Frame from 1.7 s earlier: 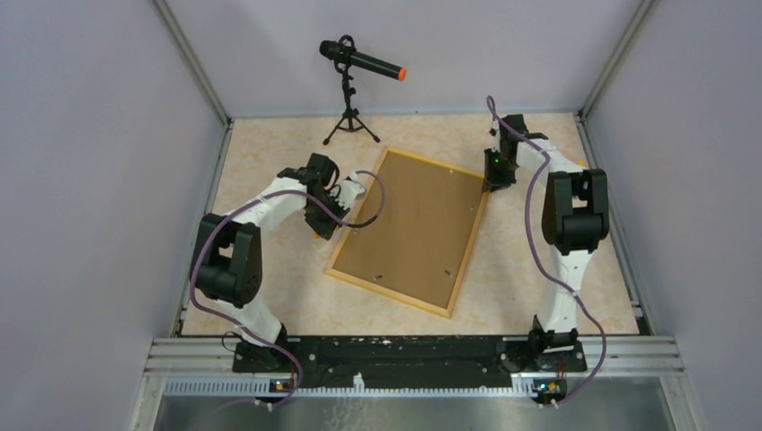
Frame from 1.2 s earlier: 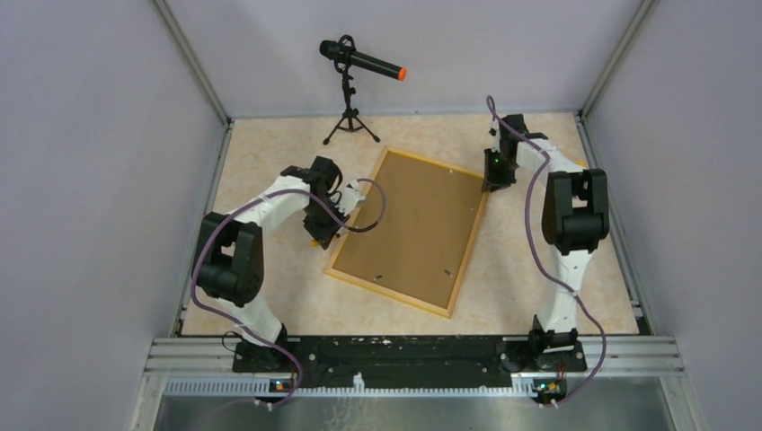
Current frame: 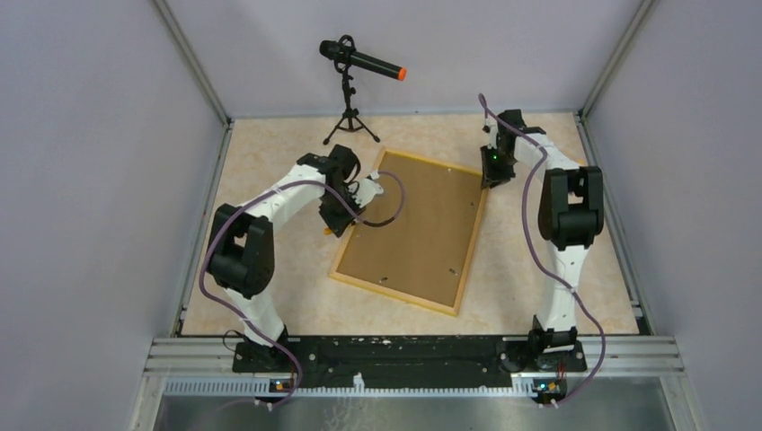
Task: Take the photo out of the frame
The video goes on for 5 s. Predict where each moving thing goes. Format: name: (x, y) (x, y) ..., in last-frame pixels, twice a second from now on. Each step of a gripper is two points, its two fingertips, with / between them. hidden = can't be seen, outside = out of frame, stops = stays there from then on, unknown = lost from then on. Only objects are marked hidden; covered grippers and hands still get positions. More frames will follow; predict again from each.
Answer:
yellow wooden picture frame: (414, 227) (427, 230) stops
brown backing board: (414, 227) (427, 230) stops
orange-handled screwdriver: (341, 227) (332, 213) (354, 203) (371, 211) (378, 217) (381, 196) (384, 182) (378, 182) (369, 173) stops
robot's left gripper: (337, 233)/(339, 236) (325, 223)/(327, 225) (349, 204)/(351, 206) (372, 222)/(373, 223) (380, 228)/(381, 229) (348, 193)/(357, 191) (366, 181)/(373, 178) (375, 182)/(378, 181) (367, 167)/(369, 167) (370, 175)/(373, 177) (370, 171)/(372, 173)
robot's right gripper: (484, 188)/(489, 188) (479, 173)/(483, 171) (467, 174)/(483, 165) (416, 219)/(419, 190) (397, 215)/(396, 207) (400, 195)/(400, 194) (393, 190)/(393, 189) (388, 191)/(388, 190) (413, 187)/(425, 171) (480, 225)/(493, 222) (485, 242)/(498, 239)

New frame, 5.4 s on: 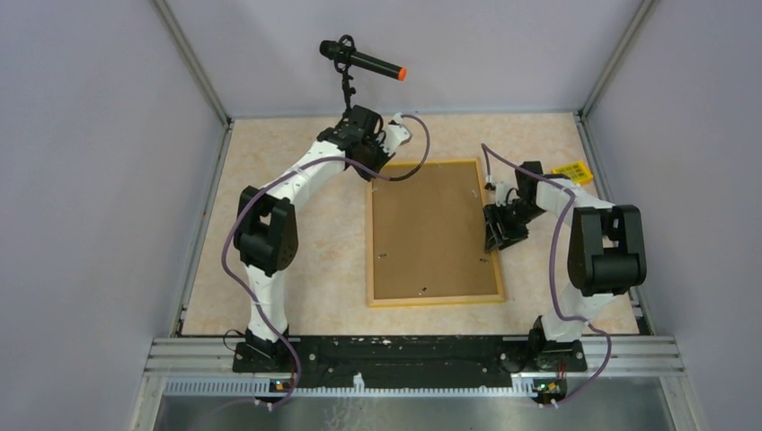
yellow wooden picture frame: (430, 231) (430, 231) (430, 231) (430, 231) (429, 232) (426, 234) (424, 237) (421, 240) (419, 242) stops
brown backing board: (430, 231) (430, 231) (430, 231) (430, 231) (429, 232) (426, 234) (424, 237) (421, 240) (419, 242) stops
orange-handled screwdriver: (369, 176) (373, 180) (375, 181) (380, 185) (379, 188) (364, 186) (348, 183) (342, 185) (342, 191) (342, 197) (342, 202)
robot's left gripper: (374, 173)/(376, 175) (373, 179)/(375, 182) (376, 182)/(378, 185) (382, 184)/(385, 187) (385, 185)/(388, 188) (376, 185)/(379, 187) (352, 178)/(355, 180) (339, 181)/(341, 182) (342, 195)/(344, 197) (341, 197)/(344, 199) (343, 201)/(346, 204)
robot's right gripper: (487, 250)/(499, 248) (487, 253)/(499, 251) (485, 253)/(495, 251) (484, 254)/(495, 252) (486, 234)/(500, 231) (487, 236)/(489, 235) (479, 210)/(480, 210) (450, 199)/(450, 198) (439, 194)/(439, 193) stops

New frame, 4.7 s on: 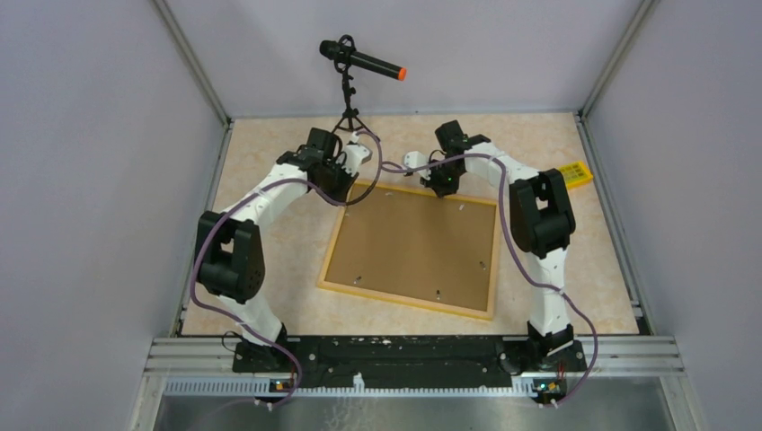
orange-handled screwdriver: (342, 200) (343, 203) (344, 206) (345, 208) (343, 210) (347, 208) (372, 201) (403, 198) (488, 201) (553, 225) (561, 242)
robot's left gripper: (342, 199)/(345, 202) (345, 204)/(347, 206) (347, 207)/(350, 209) (346, 208)/(348, 211) (352, 217)/(354, 219) (346, 198)/(349, 198) (370, 197)/(371, 198) (372, 196)/(375, 196) (400, 235)/(404, 259) (410, 281)/(406, 301) (410, 290)/(408, 305)
robot's right gripper: (439, 194)/(439, 193) (440, 194)/(440, 193) (441, 192)/(441, 190) (442, 190)/(442, 189) (442, 190)/(442, 189) (437, 193)/(445, 170) (383, 208)/(386, 192) (387, 211)/(387, 210) (508, 206)/(508, 206) (561, 250)/(562, 250) (563, 259)/(568, 258)

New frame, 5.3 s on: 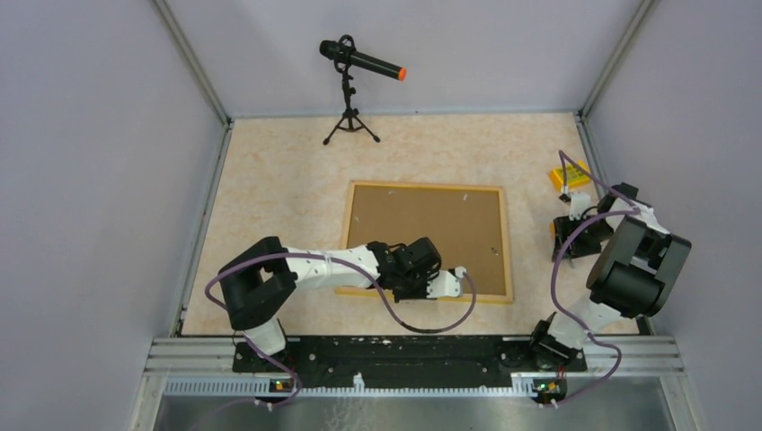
yellow wooden picture frame: (426, 240) (414, 227) (408, 223) (407, 222) (409, 222) (413, 215) (395, 209) (377, 203) (368, 207) (371, 224) (374, 241)
brown backing board: (426, 240) (414, 227) (408, 223) (407, 222) (409, 222) (413, 216) (395, 211) (377, 206) (367, 204) hidden hidden
robot's left gripper: (412, 290)/(412, 296) (406, 281)/(406, 281) (405, 272)/(405, 272) (408, 270)/(408, 270) (409, 272)/(409, 272) (397, 189)/(409, 215) (308, 148)/(334, 158) (270, 145)/(298, 150) (252, 152)/(281, 154) (258, 171)/(286, 172) (268, 190)/(294, 192)
robot's right gripper: (555, 260)/(571, 258) (552, 239)/(574, 237) (509, 224)/(520, 231) (479, 238)/(484, 249) (469, 248)/(470, 251) (487, 233)/(488, 235) (515, 194)/(519, 192) (499, 184)/(502, 178) (452, 227)/(452, 220) (443, 261)/(442, 254) (441, 301)/(435, 273)

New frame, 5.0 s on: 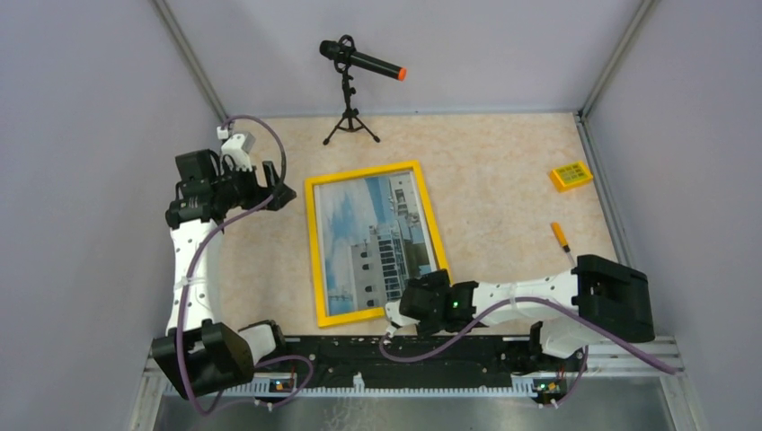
yellow wooden picture frame: (374, 242) (379, 240) (386, 239) (392, 237) (387, 238) (381, 237) (382, 237) (382, 237) (382, 237) (385, 236) (391, 231)
photo of building and sky: (374, 242) (379, 240) (386, 239) (392, 237) (387, 238) (381, 237) (382, 237) (382, 237) (382, 237) (385, 236) (389, 235)
robot's left gripper: (268, 191)/(295, 193) (285, 231)/(308, 227) (303, 228)/(324, 223) (340, 202)/(359, 203) (383, 176)/(397, 187) (404, 182)/(414, 200) (397, 169)/(411, 184) (308, 160)/(334, 164) (286, 238)/(316, 236) (309, 242)/(322, 241) (314, 239)/(319, 239)
robot's right gripper: (442, 305)/(435, 273) (440, 291)/(441, 253) (481, 268)/(480, 251) (462, 266)/(460, 257) (429, 305)/(425, 288) (379, 319)/(379, 302) (381, 292)/(386, 265) (448, 218)/(473, 204) (458, 230)/(482, 223) (460, 243)/(469, 240) (471, 249)/(472, 249)

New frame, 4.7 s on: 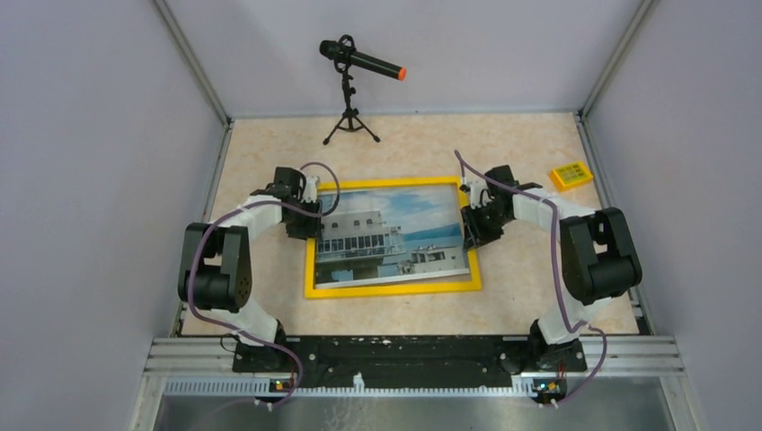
yellow wooden picture frame: (391, 236) (392, 229) (393, 222) (393, 221) (393, 221) (393, 221) (389, 215) (388, 214) (385, 209) (383, 206) (381, 203)
robot's left gripper: (312, 239)/(323, 239) (314, 232)/(320, 231) (314, 227)/(320, 226) (319, 195)/(343, 210) (429, 249)/(431, 280) (434, 248)/(437, 279) (431, 243)/(436, 266) (430, 240)/(436, 268) (429, 232)/(435, 259) (422, 221)/(429, 247) (428, 224)/(435, 253)
robot's right gripper: (464, 249)/(472, 247) (473, 238)/(475, 238) (468, 230)/(471, 230) (465, 212)/(487, 211) (490, 219)/(512, 226) (494, 214)/(515, 222) (493, 215)/(515, 222) (493, 215)/(514, 222) (492, 218)/(513, 226) (489, 230)/(508, 239) (487, 232)/(503, 240)

